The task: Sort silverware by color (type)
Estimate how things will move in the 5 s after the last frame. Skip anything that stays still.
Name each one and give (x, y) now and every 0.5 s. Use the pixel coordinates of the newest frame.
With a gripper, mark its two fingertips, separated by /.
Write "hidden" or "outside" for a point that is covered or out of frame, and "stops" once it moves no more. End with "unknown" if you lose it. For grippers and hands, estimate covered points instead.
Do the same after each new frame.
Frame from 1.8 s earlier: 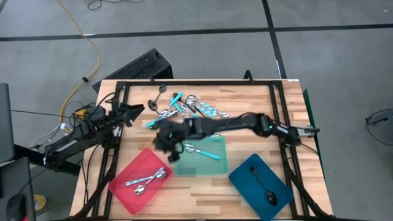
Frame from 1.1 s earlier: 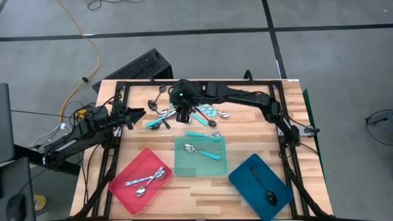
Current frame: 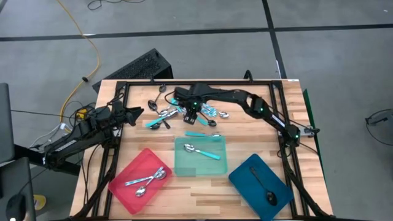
teal-handled spoon: (194, 115) (194, 115) (194, 115) (195, 114) (195, 114) (193, 114) (189, 113) (187, 120) hidden hidden hidden
robot's right gripper: (192, 117)/(196, 110) (193, 118)/(197, 111) (194, 117)/(197, 111) (195, 115)/(195, 114) (195, 116)/(196, 115) (190, 111)/(190, 110) (187, 111)/(188, 110) (184, 124)/(184, 122) (181, 131)/(182, 130) (186, 148)/(187, 146) (188, 153)/(189, 151)

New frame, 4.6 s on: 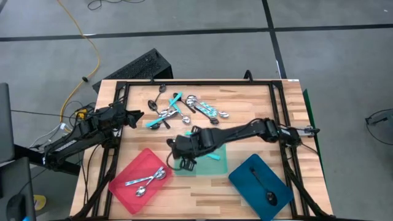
teal-handled spoon: hidden hidden hidden (200, 151) (202, 154) (203, 157) (203, 159) stops
robot's right gripper: (187, 150)/(188, 148) (189, 153)/(189, 151) (193, 153)/(193, 151) (196, 155)/(197, 153) (200, 160)/(200, 158) (204, 161)/(204, 159) (203, 162)/(204, 160) (203, 164)/(204, 160) (202, 165)/(204, 159) (197, 161)/(199, 154) (186, 146)/(188, 139)

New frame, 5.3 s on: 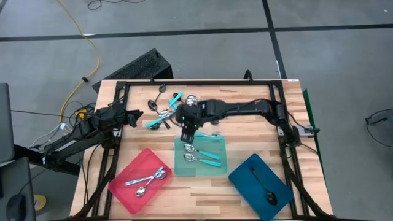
spoon with patterned handle: hidden (215, 110) (215, 110) (215, 110) (215, 110) (216, 109) (218, 108) (221, 106) stops
robot's right gripper: (183, 132)/(185, 125) (187, 108)/(191, 103) (206, 107)/(209, 102) (207, 119)/(210, 114) (207, 118)/(210, 113) (209, 120)/(212, 114) (211, 120)/(212, 117) (211, 119)/(211, 119) (209, 114)/(209, 114) (211, 121)/(214, 115) (215, 124)/(217, 118)

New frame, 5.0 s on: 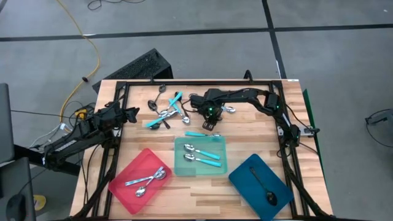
black spoon: (208, 115) (207, 115) (206, 114) (203, 112) hidden hidden hidden hidden hidden (259, 195) (255, 189)
robot's right gripper: (215, 123)/(217, 118) (215, 120)/(215, 120) (213, 119)/(213, 119) (211, 117)/(211, 117) (211, 119)/(211, 119) (216, 121)/(216, 121) (243, 138)/(244, 137) (271, 158)/(271, 158) (279, 182)/(279, 182) (268, 193)/(268, 192) (260, 197)/(260, 197)

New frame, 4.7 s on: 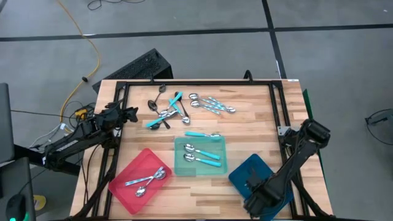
robot's right gripper: (264, 195)/(264, 195) (259, 197)/(259, 197) (259, 199)/(261, 197) (257, 196)/(262, 192) (247, 155)/(252, 150) (235, 118)/(240, 113) (226, 105)/(230, 101) (223, 109)/(227, 105) (223, 110)/(227, 106) (217, 112)/(220, 109) (218, 108)/(222, 105)

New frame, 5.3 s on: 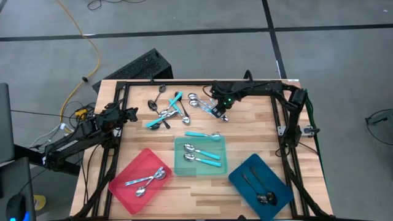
spoon with patterned handle: (217, 110) (217, 110) (217, 110) (219, 109) (221, 107) (217, 103) (200, 103) (177, 109) (158, 117) (155, 131) (152, 143)
robot's right gripper: (219, 111)/(223, 108) (219, 112)/(222, 108) (218, 116)/(222, 112) (224, 114)/(226, 112) (224, 112)/(225, 112) (220, 105)/(220, 105) (194, 102)/(194, 102) (172, 112)/(172, 111) (160, 123)/(160, 123) (156, 139)/(156, 139) (153, 149)/(153, 149)

